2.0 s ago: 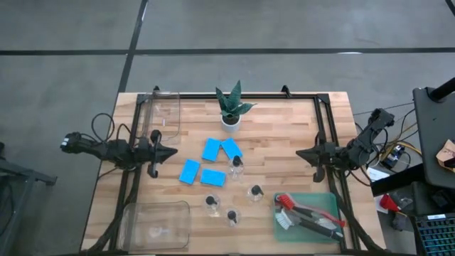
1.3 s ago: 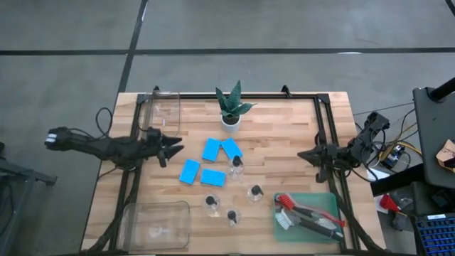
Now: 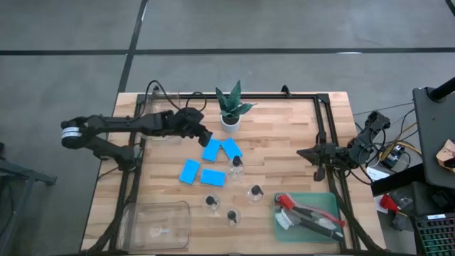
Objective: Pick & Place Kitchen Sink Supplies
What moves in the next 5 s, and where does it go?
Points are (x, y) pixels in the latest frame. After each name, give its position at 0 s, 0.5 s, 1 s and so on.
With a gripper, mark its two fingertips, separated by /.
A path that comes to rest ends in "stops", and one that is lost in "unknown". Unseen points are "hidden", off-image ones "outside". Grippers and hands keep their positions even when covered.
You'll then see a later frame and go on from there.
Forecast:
blue sponge: (211, 149) (211, 149) (211, 149) (211, 150) (210, 151) (210, 151) (209, 151) (193, 134) (168, 118) (162, 119) (160, 124)
robot's left gripper: (205, 127)/(211, 132) (203, 130)/(209, 136) (202, 137)/(208, 143) (203, 138)/(210, 144) (203, 146)/(209, 151) (206, 149)/(206, 149) (205, 147)/(205, 147) (185, 126)/(185, 126) (158, 111)/(158, 111) (155, 114)/(156, 114) (167, 116)/(174, 120)

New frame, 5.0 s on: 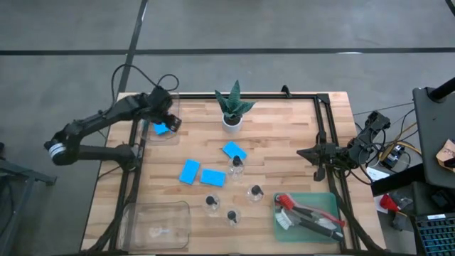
blue sponge: (189, 171) (189, 171) (189, 171) (189, 171) (192, 171) (189, 156) (181, 134) (158, 117) (160, 119) (163, 123) (164, 127)
robot's left gripper: (167, 116)/(174, 120) (179, 154)/(184, 158) (177, 167)/(183, 172) (179, 170)/(186, 174) (185, 172)/(186, 172) (187, 167)/(187, 167) (175, 135)/(175, 135) (155, 121)/(155, 121) (155, 121)/(155, 121) (154, 119)/(158, 119) (180, 116)/(184, 119)

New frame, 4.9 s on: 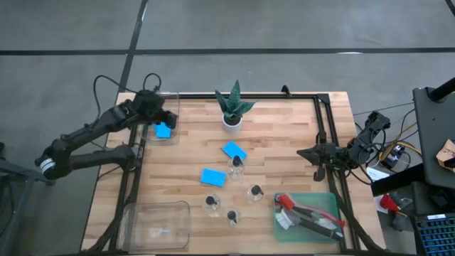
blue sponge: (213, 178) (213, 178) (213, 178) (213, 177) (213, 177) (210, 173) (200, 153) (185, 124) (172, 120) (163, 118) (164, 119)
robot's left gripper: (171, 112)/(176, 115) (199, 142)/(200, 148) (206, 159)/(207, 165) (205, 165)/(205, 171) (205, 169)/(206, 174) (204, 170)/(204, 170) (194, 146)/(194, 146) (166, 113)/(166, 113) (148, 115)/(148, 115) (148, 120)/(148, 120) (149, 119)/(153, 120)

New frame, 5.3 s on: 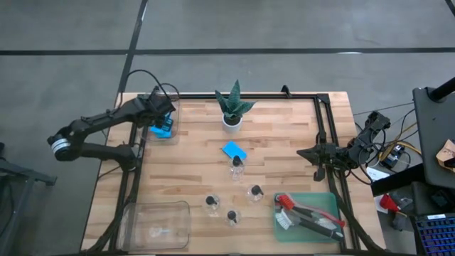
blue sponge: (234, 151) (234, 151) (234, 151) (234, 151) (234, 151) (234, 151) (234, 151) (231, 151) (214, 150) (190, 131) (170, 121)
robot's left gripper: (148, 114)/(156, 118) (185, 113)/(192, 118) (203, 126)/(208, 132) (213, 138)/(218, 143) (220, 142)/(225, 147) (221, 144)/(226, 149) (222, 144)/(227, 148) (224, 148)/(224, 148) (207, 143)/(207, 143) (180, 124)/(180, 124) (158, 105)/(158, 105)

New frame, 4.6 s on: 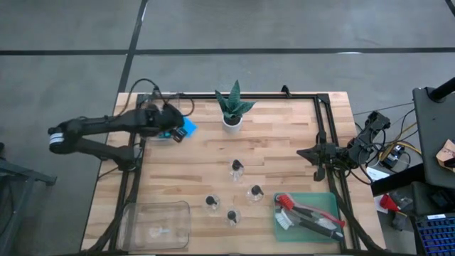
blue sponge: (185, 127) (166, 120) (163, 119) stops
robot's left gripper: (173, 119)/(173, 119) (155, 104)/(155, 104) (158, 111)/(158, 111) (158, 106)/(159, 110) (164, 118)/(169, 127) (191, 149)/(191, 159) (200, 175)/(198, 185) (203, 187)/(202, 199) (206, 194)/(204, 207) (211, 195)/(209, 208) (215, 195)/(213, 207)

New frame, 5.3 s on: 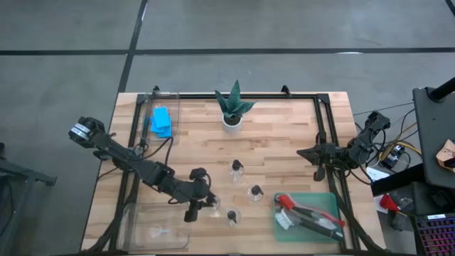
clear soap dispenser: (213, 203) (211, 203) (201, 199) (172, 198) (164, 208) (161, 220) (157, 227) (154, 232) (152, 236) (150, 237) (148, 238)
robot's left gripper: (214, 197)/(213, 204) (213, 195)/(212, 203) (199, 185)/(196, 192) (173, 181)/(170, 187) (167, 196)/(163, 203) (165, 213)/(161, 220) (156, 222)/(152, 230) (155, 228)/(152, 236) (153, 230)/(150, 240) (151, 230)/(147, 244) (151, 230)/(146, 244)

